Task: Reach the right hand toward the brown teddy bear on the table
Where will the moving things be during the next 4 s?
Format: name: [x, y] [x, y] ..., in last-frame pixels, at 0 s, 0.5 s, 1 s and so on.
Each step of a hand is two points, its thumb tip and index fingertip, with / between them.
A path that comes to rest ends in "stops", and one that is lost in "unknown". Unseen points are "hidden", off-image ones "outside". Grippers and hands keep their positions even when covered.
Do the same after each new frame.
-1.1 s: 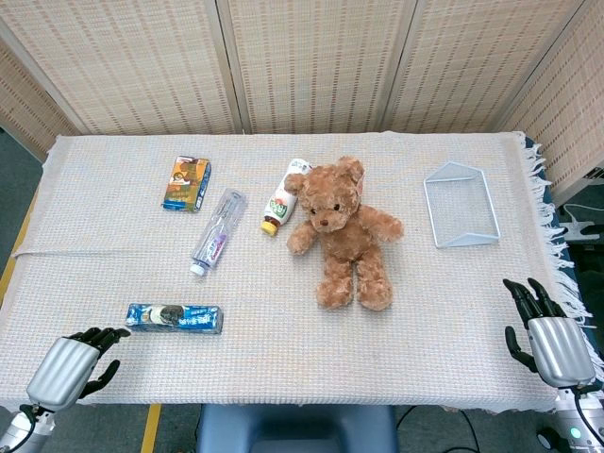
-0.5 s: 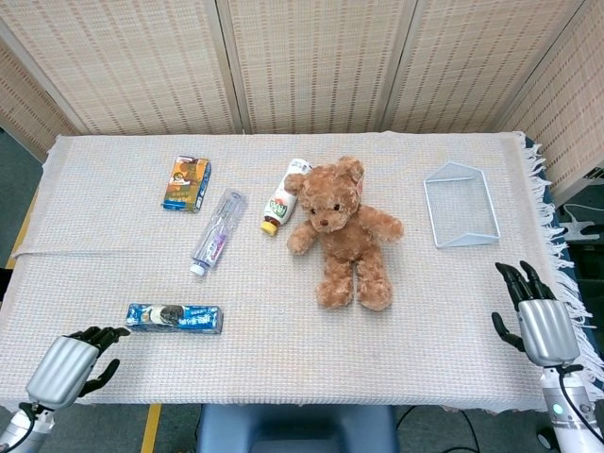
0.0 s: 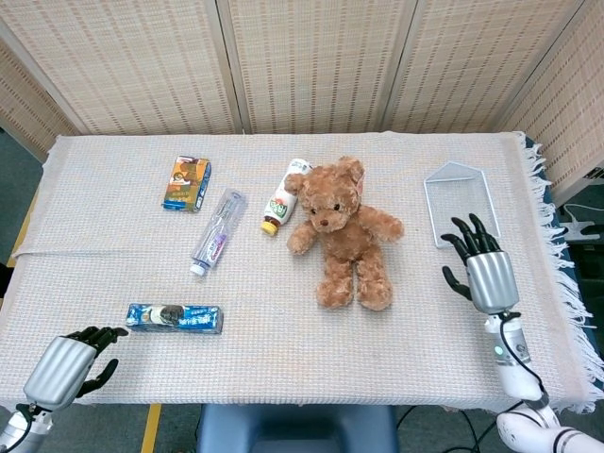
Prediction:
right robot hand: [444, 267]/[442, 237] [412, 250]/[406, 221] [394, 243]/[388, 214] [391, 247]/[387, 219] [395, 246]/[390, 218] [396, 246]/[391, 219] [394, 249]/[389, 222] [394, 248]/[389, 221] [394, 257]/[391, 217]

